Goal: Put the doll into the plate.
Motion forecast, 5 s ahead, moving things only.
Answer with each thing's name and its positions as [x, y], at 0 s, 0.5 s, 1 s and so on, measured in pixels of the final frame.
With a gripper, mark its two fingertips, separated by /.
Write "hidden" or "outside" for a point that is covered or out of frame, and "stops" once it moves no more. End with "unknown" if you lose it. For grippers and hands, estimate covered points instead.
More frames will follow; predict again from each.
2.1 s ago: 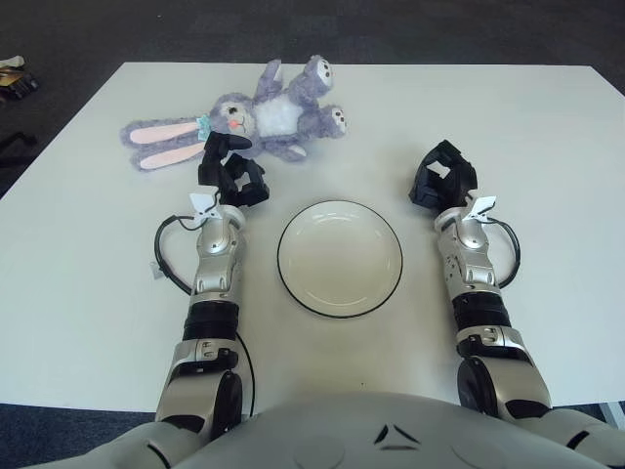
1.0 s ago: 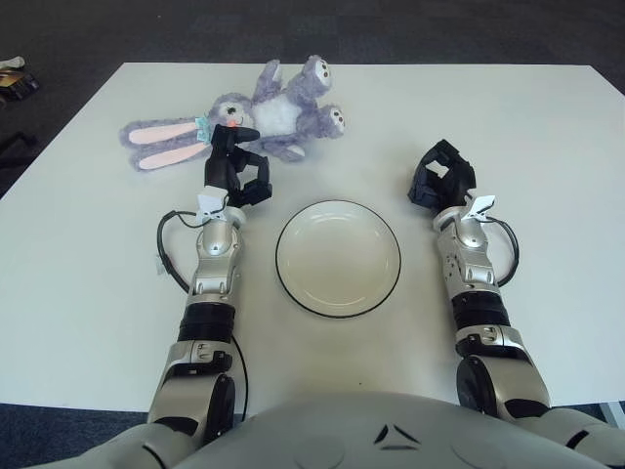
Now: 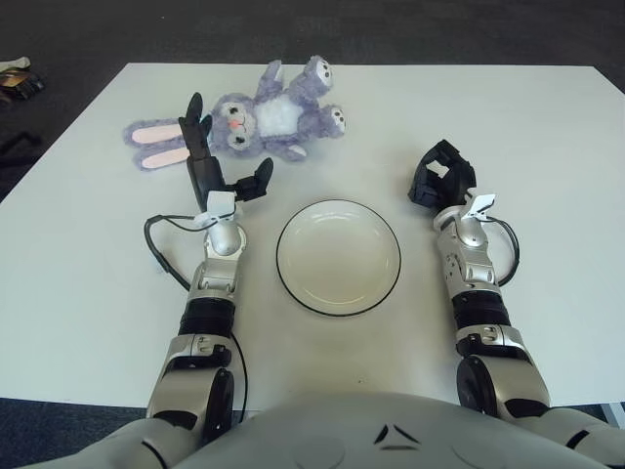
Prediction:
left gripper: [270, 158]/[198, 93] [276, 168]/[210, 93] [276, 182]/[225, 101] [270, 191]/[233, 107] [267, 185]/[237, 97] [271, 171]/[242, 84] [278, 161]/[250, 71] [286, 152]/[264, 57] [290, 146]/[277, 54] [287, 144]/[282, 61] [284, 141]/[287, 68]

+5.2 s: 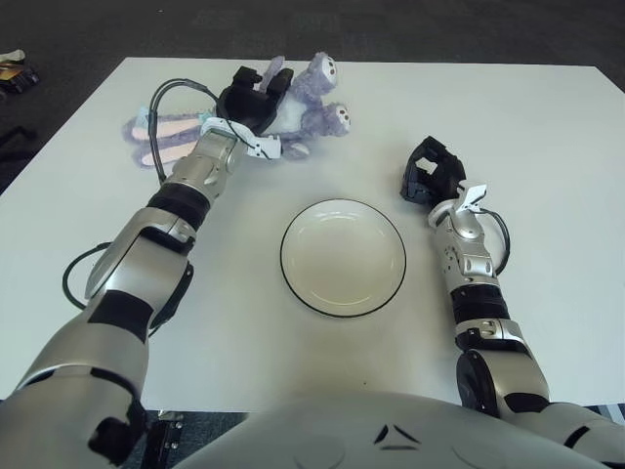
left gripper: [283, 140]/[289, 70] [279, 140]/[288, 83] [276, 142]/[285, 88] [275, 145]/[283, 90] [274, 148]/[281, 92] [273, 152]/[279, 95] [275, 152]/[276, 97] [278, 149]/[275, 98] [281, 145]/[274, 99] stops
right gripper: [410, 163]/[415, 154] [410, 163]/[415, 154] [410, 163]/[415, 154] [409, 164]/[414, 155] [406, 166]/[410, 157] [403, 168]/[407, 158] stops

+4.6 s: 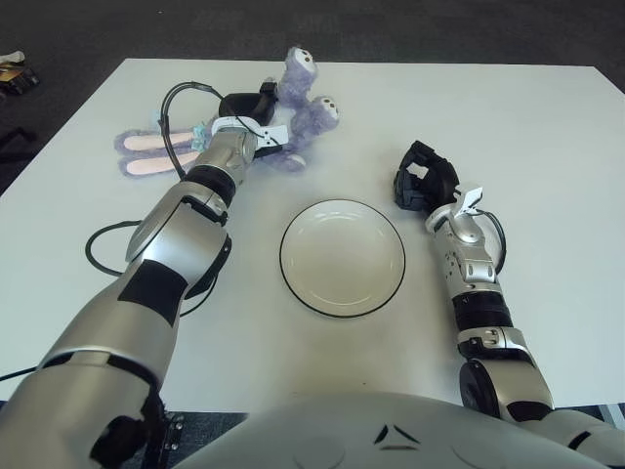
purple plush rabbit: [248, 123] [248, 123] [248, 123] [250, 119] [256, 116] [263, 110] [272, 101] [283, 94] [302, 96] [314, 100] [323, 109]
left gripper: [281, 145]/[274, 102] [280, 145]/[274, 104] [279, 144]/[275, 103] [279, 140]/[276, 100] [282, 139]/[281, 97] [287, 135]/[288, 91] [290, 127]/[296, 81] [294, 121]/[304, 72] [302, 124]/[317, 70] [302, 129]/[322, 75] [300, 136]/[328, 84]

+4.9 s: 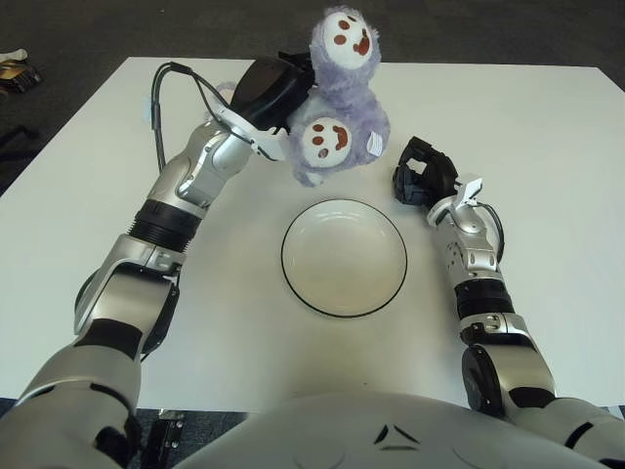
purple plush rabbit: [322, 107] [324, 116] [321, 132] [320, 147] [318, 162] [319, 174] [321, 187] [327, 202] [333, 217] [338, 222] [343, 228]
left gripper: [301, 135]/[327, 83] [296, 143]/[329, 90] [293, 156]/[330, 103] [293, 171]/[332, 119] [293, 185]/[335, 134] [295, 194]/[340, 142] [297, 205]/[344, 151] [300, 219]/[345, 156] [304, 233]/[347, 162] [310, 240]/[355, 167] [316, 245]/[364, 173]

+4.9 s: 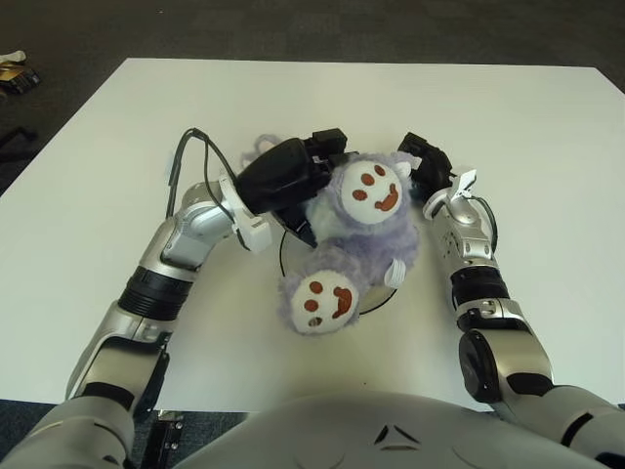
purple plush rabbit: [342, 227] [350, 232] [350, 244] [348, 251] stops
left gripper: [315, 245]/[361, 171] [320, 246]/[372, 183] [311, 250]/[378, 187] [305, 255]/[385, 183] [306, 240]/[376, 160] [305, 211]/[354, 124] [304, 183]/[332, 89] [296, 168]/[308, 86] [284, 150]/[287, 79] [270, 143]/[272, 82] [248, 136]/[248, 78]

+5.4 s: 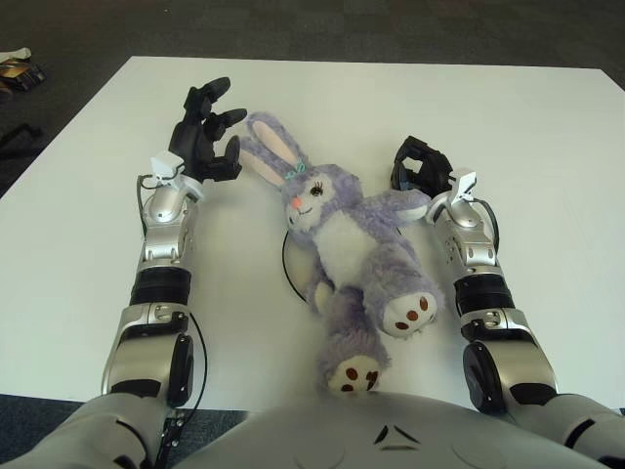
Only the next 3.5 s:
purple plush rabbit: [350, 251] [350, 251] [351, 252] [357, 255] [367, 260] [373, 262] stops
white plate with dark rim: [343, 258] [343, 258] [345, 258] [350, 259] [360, 261] [365, 262] stops
left gripper: [236, 136]/[229, 80] [232, 131]/[224, 84] [245, 155]/[247, 131] [251, 163]/[257, 146] [257, 169]/[264, 152] stops
right gripper: [396, 166]/[400, 157] [396, 166]/[400, 157] [406, 162]/[411, 153] [413, 163]/[418, 154] [421, 165]/[427, 156] [430, 166]/[436, 157] [439, 165]/[445, 156] [442, 165]/[448, 156]

